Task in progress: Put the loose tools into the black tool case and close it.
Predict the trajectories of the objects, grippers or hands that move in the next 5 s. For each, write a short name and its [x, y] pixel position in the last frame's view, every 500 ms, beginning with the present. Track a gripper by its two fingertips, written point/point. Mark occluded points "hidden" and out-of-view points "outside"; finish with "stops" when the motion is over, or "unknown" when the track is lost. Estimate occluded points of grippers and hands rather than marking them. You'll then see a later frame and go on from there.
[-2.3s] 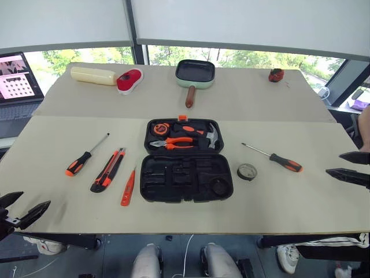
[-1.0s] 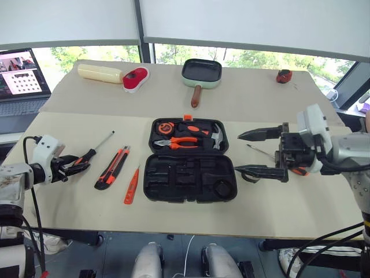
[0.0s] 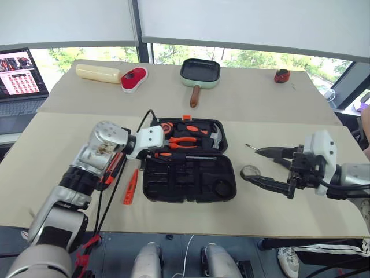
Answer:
black and orange screwdriver: [280, 160] [282, 161] [283, 161] [284, 161] [284, 161] [282, 160] [280, 159] [269, 151] [227, 152] [200, 161] [199, 166]
left gripper: [173, 154]/[172, 162] [176, 156]/[173, 163] [177, 157]/[174, 162] [178, 158]/[176, 161] [180, 158]/[178, 163] [186, 154]/[184, 172] [191, 152]/[189, 182] [184, 153]/[183, 182] [166, 155]/[166, 184] [155, 154]/[156, 183] [157, 151]/[158, 180]
right gripper: [254, 152]/[242, 177] [257, 150]/[244, 176] [257, 149]/[245, 174] [258, 152]/[245, 176] [268, 157]/[253, 178] [287, 158]/[270, 174] [301, 159]/[283, 171] [285, 154]/[275, 163] [241, 154]/[237, 163] [215, 158]/[213, 168] [209, 156]/[207, 166]

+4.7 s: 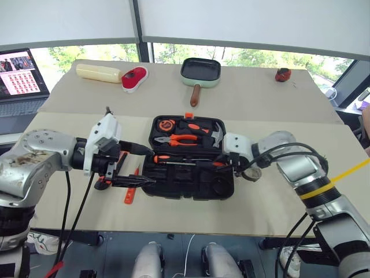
orange voltage tester pen: [132, 186] [131, 186] [131, 186] [131, 186] [131, 186] [133, 185] [130, 187] [131, 185] [129, 185] [133, 150] [173, 165]
left gripper: [155, 153]/[156, 182] [158, 150]/[159, 179] [146, 155]/[151, 181] [115, 168]/[126, 190] [83, 182]/[101, 198] [95, 171]/[116, 184] [120, 175]/[132, 188] [125, 178]/[136, 184] [128, 181]/[134, 184] [131, 147]/[134, 155] [169, 160]/[169, 169]
right gripper: [214, 160]/[213, 170] [205, 153]/[203, 163] [201, 150]/[199, 161] [202, 146]/[199, 164] [203, 141]/[200, 166] [204, 141]/[201, 170] [202, 147]/[194, 174] [206, 146]/[195, 173] [210, 145]/[200, 172] [219, 163]/[212, 192] [223, 170]/[213, 199]

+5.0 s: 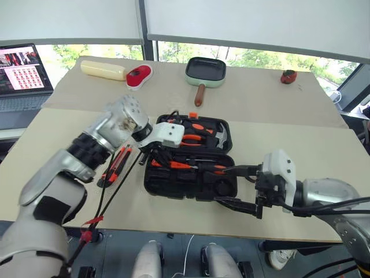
orange and black utility knife: [114, 166] [115, 166] [115, 166] [117, 166] [118, 166] [118, 166] [114, 167] [114, 167] [117, 166] [112, 167] [123, 168]
left gripper: [169, 160]/[169, 169] [169, 164]/[169, 172] [169, 165]/[169, 173] [165, 148]/[159, 164] [179, 164]/[177, 166] [177, 168]/[176, 171] [162, 160]/[162, 163] [118, 160]/[127, 167] [91, 171]/[110, 182] [104, 167]/[119, 175] [118, 169]/[125, 177]
right gripper: [223, 170]/[213, 199] [225, 165]/[214, 191] [225, 161]/[213, 186] [224, 162]/[212, 187] [227, 161]/[216, 186] [227, 159]/[215, 185] [224, 156]/[212, 182] [215, 151]/[206, 178] [207, 153]/[202, 181] [208, 155]/[201, 183] [212, 157]/[205, 185]

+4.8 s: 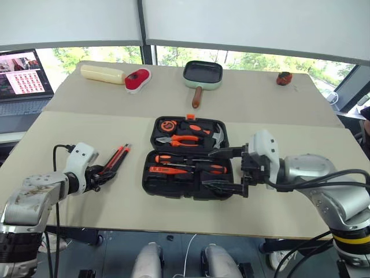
orange and black utility knife: [112, 165] [140, 173] [167, 181] [179, 185] stops
roll of black tape: [251, 174] [252, 174] [253, 175] [254, 175] [254, 175] [255, 175] [253, 174] [255, 175] [256, 177] [246, 166] [221, 184]
left gripper: [106, 168]/[116, 173] [135, 170]/[138, 182] [163, 172]/[161, 190] [174, 176]/[170, 190] [173, 181]/[171, 185] [175, 183]/[173, 186] [182, 152]/[180, 174] [189, 143]/[186, 171] [192, 142]/[188, 171] [190, 148]/[185, 177] [186, 153]/[181, 183]
right gripper: [208, 154]/[202, 182] [218, 161]/[210, 188] [229, 167]/[218, 194] [232, 169]/[221, 195] [230, 167]/[219, 193] [231, 169]/[221, 195] [278, 185]/[261, 203] [269, 182]/[252, 194] [244, 178]/[238, 182] [230, 170]/[228, 173] [220, 179]/[216, 200]

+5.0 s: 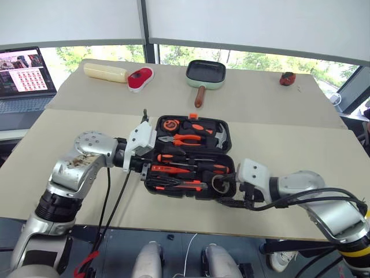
black and orange screwdriver: [181, 159] [182, 159] [182, 159] [182, 159] [182, 159] [181, 165] [179, 173] [178, 177] [178, 178] [181, 166] [180, 167]
black and orange screwdriver: [202, 167] [202, 167] [202, 167] [203, 167] [203, 167] [202, 174] [201, 182] [199, 186] [200, 186] [203, 175] [202, 177]
orange voltage tester pen: [172, 170] [173, 170] [173, 170] [173, 170] [173, 170] [171, 177] [169, 185] [167, 190] [167, 190] [171, 179] [171, 179]
orange and black utility knife: [179, 185] [179, 185] [179, 185] [179, 185] [180, 185] [178, 193] [175, 202] [173, 207] [174, 208] [178, 195] [177, 196]
roll of black tape: [221, 184] [222, 185] [223, 186] [223, 186] [224, 186] [223, 195] [223, 205] [222, 210] [223, 210] [226, 198] [224, 199]
black tool case: [191, 158] [192, 158] [192, 158] [192, 158] [192, 158] [190, 165] [189, 173] [188, 176] [188, 176] [192, 160] [192, 158]
left gripper: [186, 153]/[181, 183] [185, 151]/[181, 181] [182, 150]/[178, 178] [165, 155]/[163, 171] [149, 160]/[148, 164] [142, 158]/[146, 163] [134, 154]/[145, 160] [150, 149]/[154, 154] [159, 146]/[157, 149] [156, 132]/[156, 135] [151, 132]/[152, 136]
right gripper: [220, 179]/[216, 200] [224, 185]/[220, 199] [226, 187]/[224, 196] [231, 176]/[230, 181] [236, 164]/[236, 167] [244, 163]/[240, 169] [255, 160]/[245, 169] [239, 154]/[234, 161] [226, 150]/[226, 154] [233, 140]/[232, 142] [237, 141]/[236, 144]

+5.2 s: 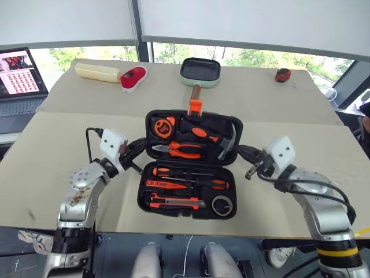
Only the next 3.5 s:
black tool case: [190, 164] [189, 184] [187, 191] [190, 184] [197, 178] [196, 178] [193, 178] [188, 177]
left gripper: [148, 138]/[149, 142] [108, 148]/[123, 158] [139, 145]/[142, 150] [160, 159]/[161, 162] [177, 168]/[176, 171] [191, 172]/[189, 174] [193, 170]/[191, 173] [194, 169]/[193, 172]
right gripper: [237, 146]/[236, 149] [251, 201]/[252, 213] [233, 232]/[233, 234] [224, 204]/[224, 207] [231, 188]/[231, 190] [228, 195]/[228, 198] [222, 187]/[221, 190] [219, 186]/[218, 189]

